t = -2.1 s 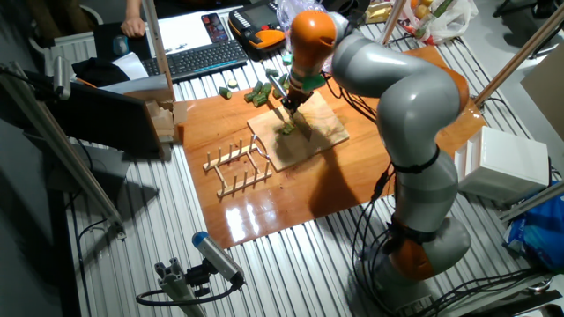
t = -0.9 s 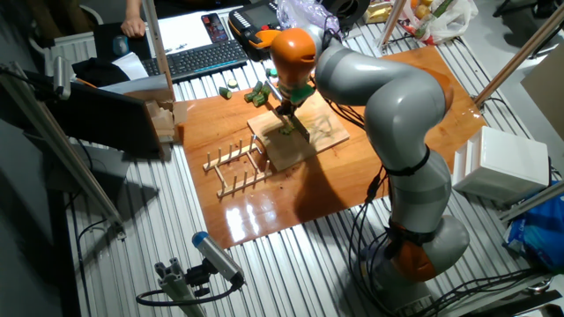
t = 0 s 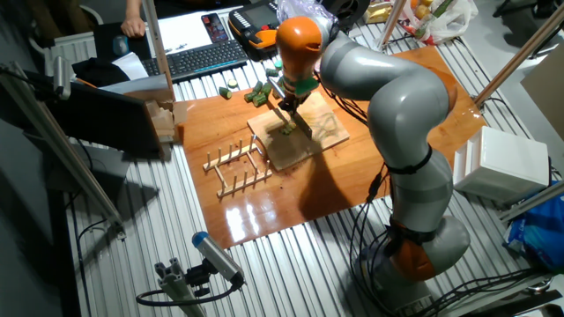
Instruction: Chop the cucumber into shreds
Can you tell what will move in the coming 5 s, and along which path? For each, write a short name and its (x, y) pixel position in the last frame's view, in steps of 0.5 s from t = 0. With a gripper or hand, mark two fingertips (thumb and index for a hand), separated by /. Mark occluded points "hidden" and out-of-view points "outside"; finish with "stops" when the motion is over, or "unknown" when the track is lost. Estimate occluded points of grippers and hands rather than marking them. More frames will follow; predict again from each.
steel kitchen knife: (292, 112) (291, 114) (290, 115) (289, 115) (288, 117) (283, 121) (285, 118) (290, 122) (292, 122) (291, 121) (287, 115)
gripper: (290, 112)/(291, 112) (289, 115)/(290, 115) (288, 118)/(289, 118) (290, 114)/(290, 114) (288, 116)/(288, 116) (283, 121)/(283, 121) (284, 119)/(285, 119) (288, 121)/(288, 121) (290, 123)/(290, 122) (289, 126)/(289, 126) (287, 118)/(287, 118)

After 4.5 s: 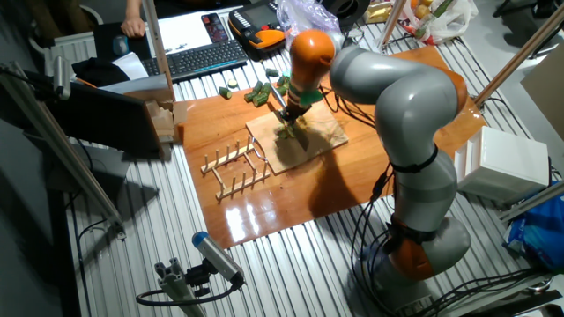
steel kitchen knife: (291, 121) (287, 115) (285, 112) (287, 109) (289, 110) (289, 112) (281, 118) (270, 134) stops
human hand: (144, 31)/(139, 36) (144, 31)/(139, 36) (152, 30)/(147, 35) (203, 39)/(198, 47) (276, 99)/(272, 109) (265, 105)/(261, 116) (201, 39)/(196, 46) (146, 24)/(143, 29) (149, 29)/(145, 34) stops
gripper: (289, 123)/(289, 123) (286, 117)/(286, 117) (280, 117)/(281, 117) (286, 112)/(286, 112) (288, 113)/(288, 113) (288, 113)/(289, 113) (279, 121)/(280, 120) (270, 136)/(270, 136) stops

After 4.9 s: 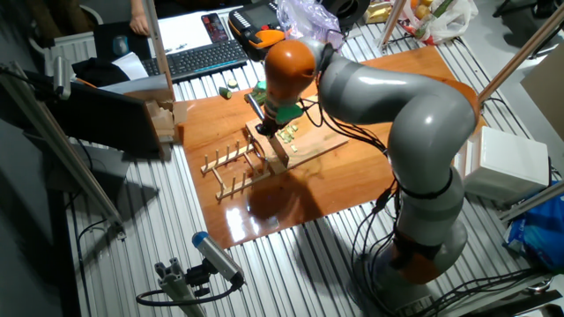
steel kitchen knife: (270, 134) (262, 137) (256, 139) (254, 138) (253, 136) (249, 139) (246, 142) stops
gripper: (269, 136)/(270, 136) (262, 138)/(263, 137) (256, 142)/(257, 142) (251, 145)/(251, 145) (255, 141)/(255, 141) (251, 144)/(252, 144) (247, 149)/(248, 148) (248, 148)/(249, 148) (254, 148)/(254, 148) (250, 151)/(250, 151) (246, 151)/(249, 150)

